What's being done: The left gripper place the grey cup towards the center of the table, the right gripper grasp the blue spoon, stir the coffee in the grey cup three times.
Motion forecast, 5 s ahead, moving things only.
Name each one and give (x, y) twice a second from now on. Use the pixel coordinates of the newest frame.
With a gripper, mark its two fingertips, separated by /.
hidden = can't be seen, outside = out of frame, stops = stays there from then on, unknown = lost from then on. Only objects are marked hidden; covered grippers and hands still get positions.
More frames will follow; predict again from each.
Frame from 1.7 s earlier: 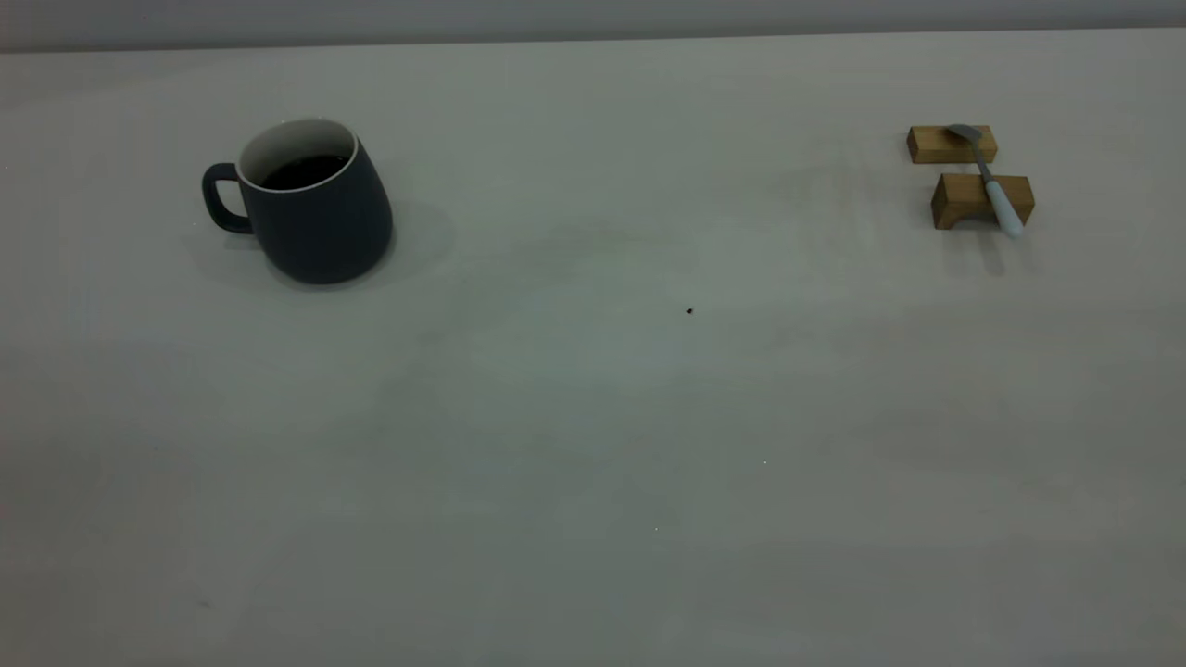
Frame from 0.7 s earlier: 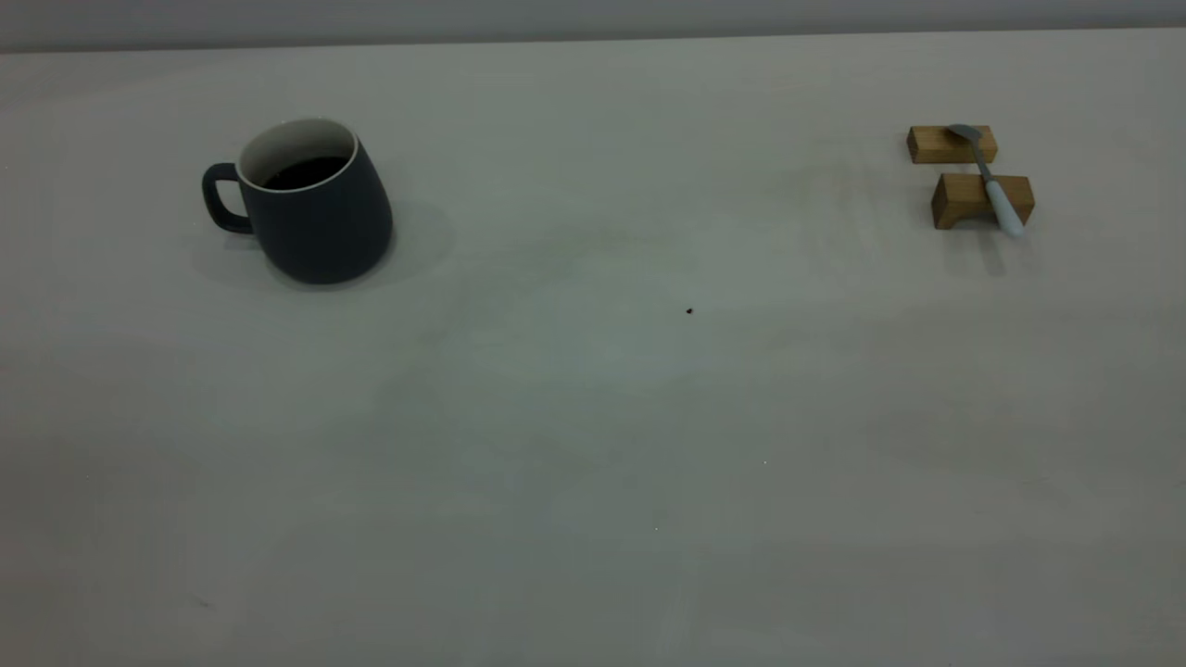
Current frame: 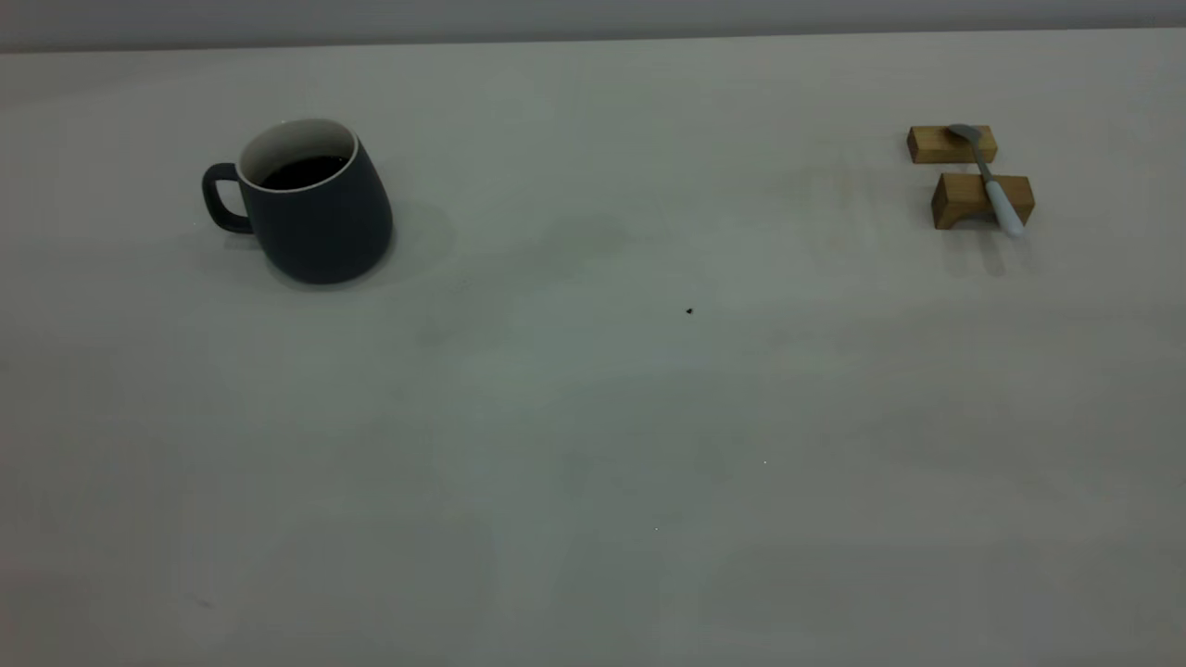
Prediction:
dark grey cup: (308, 202) (308, 202) (308, 202) (308, 203) (309, 204) (311, 205) (341, 213) (433, 227) (538, 223) (612, 218) (627, 217)
robot's left gripper: outside outside outside (130, 74)/(128, 142) (196, 137)/(180, 198) (235, 158)/(217, 216) (257, 185)/(249, 206) (370, 199)/(361, 221) (476, 184)/(468, 206) (561, 185)/(555, 207) (563, 184)/(557, 208)

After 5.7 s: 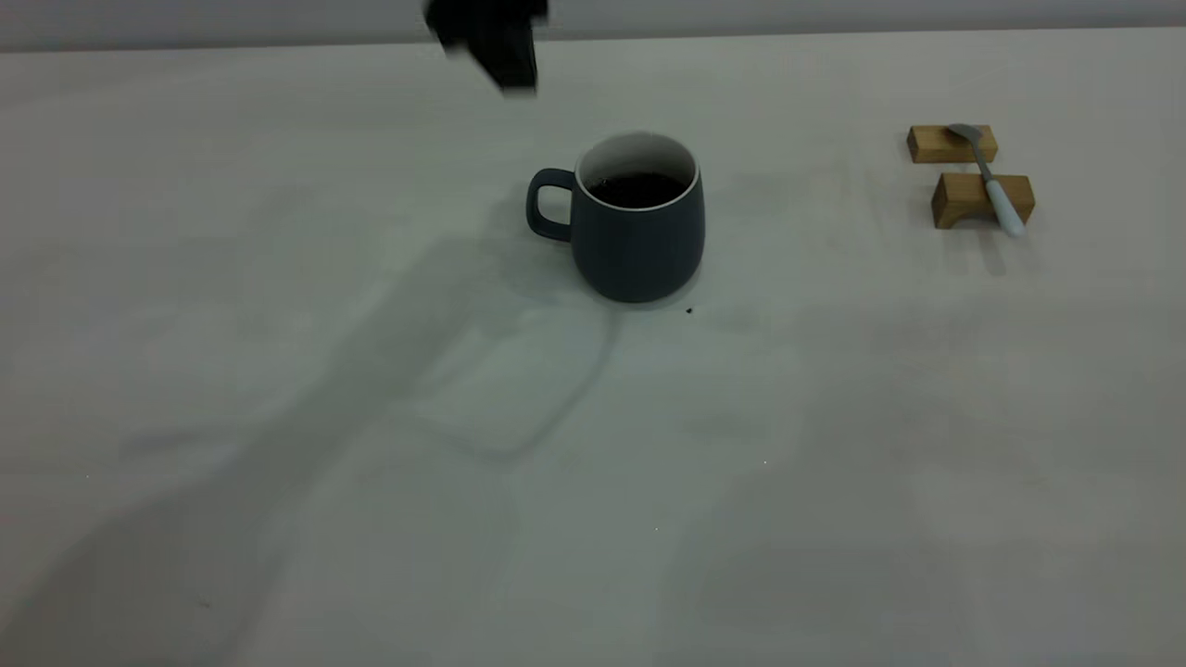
robot's left gripper: (533, 8)/(519, 80) outside outside outside outside outside outside outside stops

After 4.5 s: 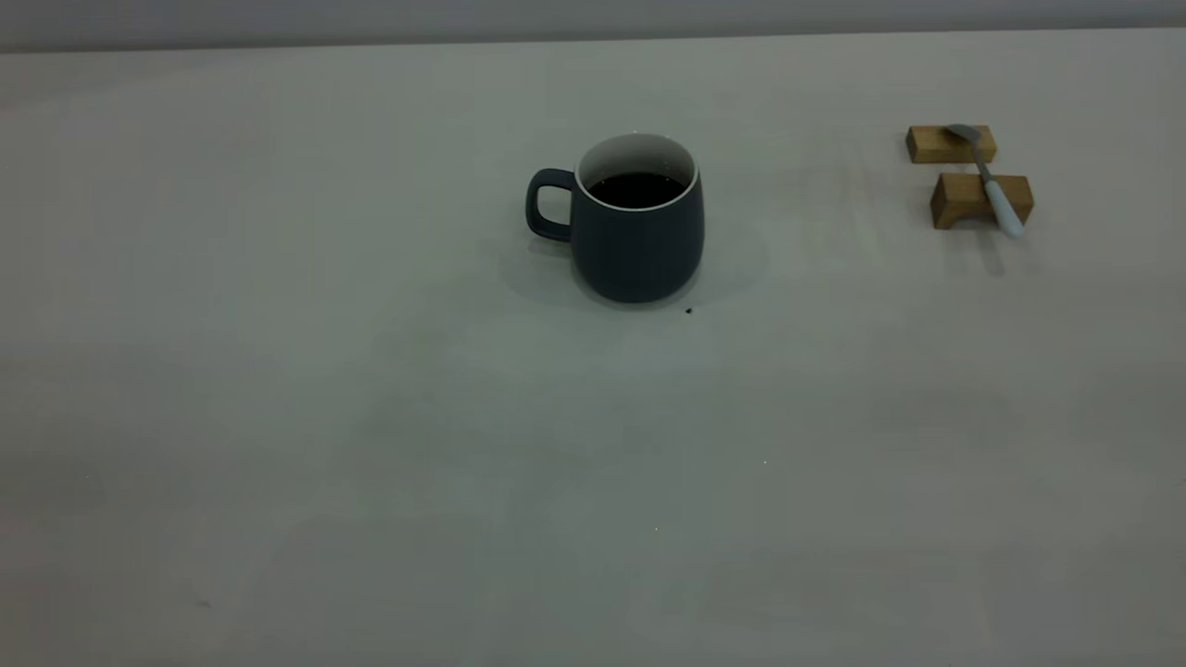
blue-handled spoon: (990, 180) (990, 180) (990, 180) (990, 180) (990, 180) (990, 180) (997, 178) (946, 58) (799, 8) (640, 14) (614, 65)
robot's right gripper: outside outside outside (1030, 229)/(1116, 221) (988, 222)/(1062, 210) (975, 235)/(1044, 220) (1005, 236)/(1027, 232) (961, 87)/(979, 91) outside outside outside

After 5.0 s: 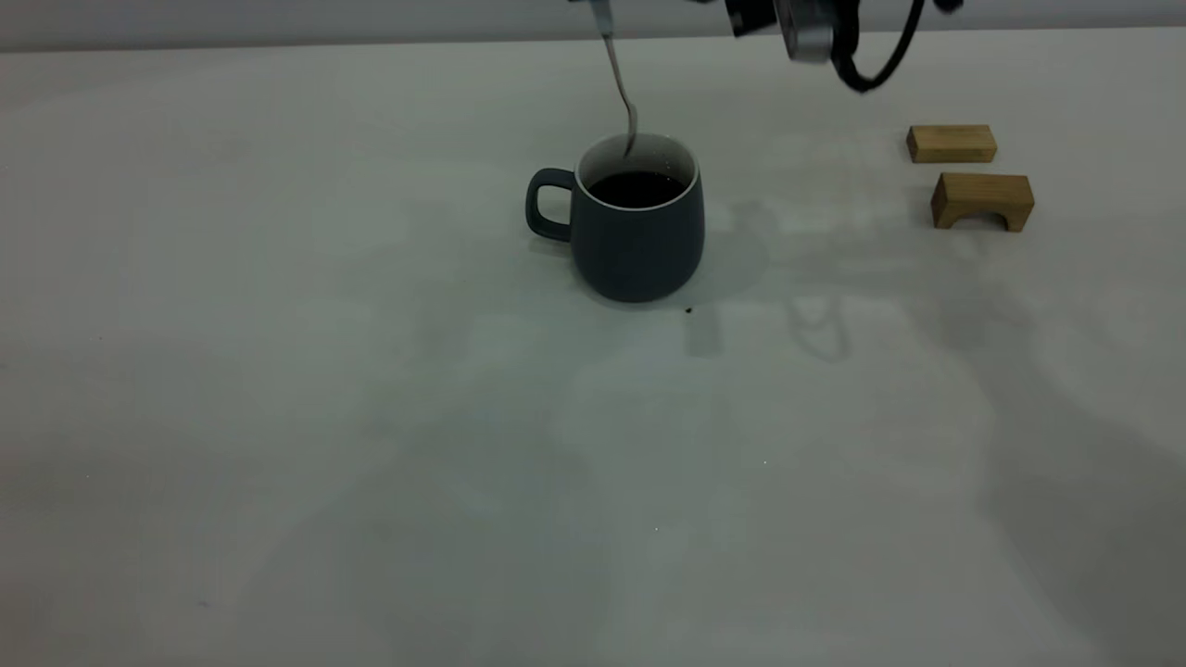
blue-handled spoon: (613, 61) (625, 110) (634, 133) (643, 151) (648, 158) (650, 160) (649, 160) (611, 141) (639, 154) (630, 154) (627, 179)
robot's right gripper: outside (592, 30)/(590, 45) (594, 64)/(593, 79) (612, 91)/(610, 106) (589, 84)/(585, 95) (581, 70)/(581, 88) (611, 100)/(608, 114) (572, 69)/(569, 84) (602, 90)/(602, 107) (600, 98)/(599, 112) (572, 92)/(571, 111)

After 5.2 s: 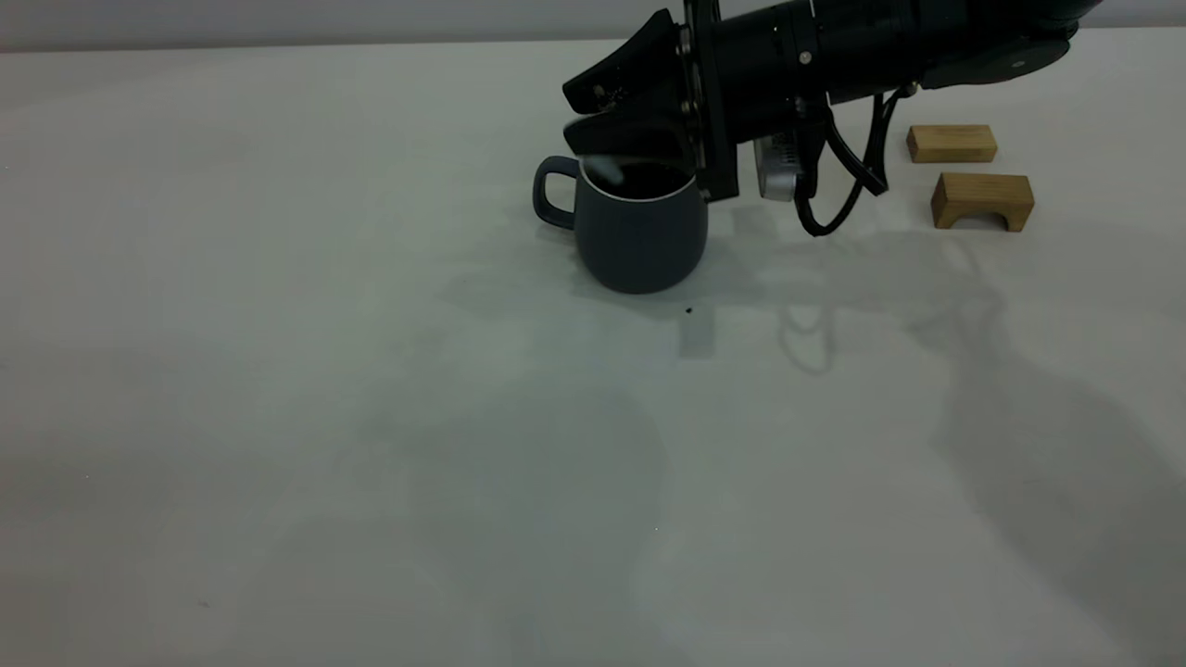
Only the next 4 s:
robot's right gripper: (575, 99)/(576, 141) (584, 86)/(613, 184) outside outside outside outside outside outside outside

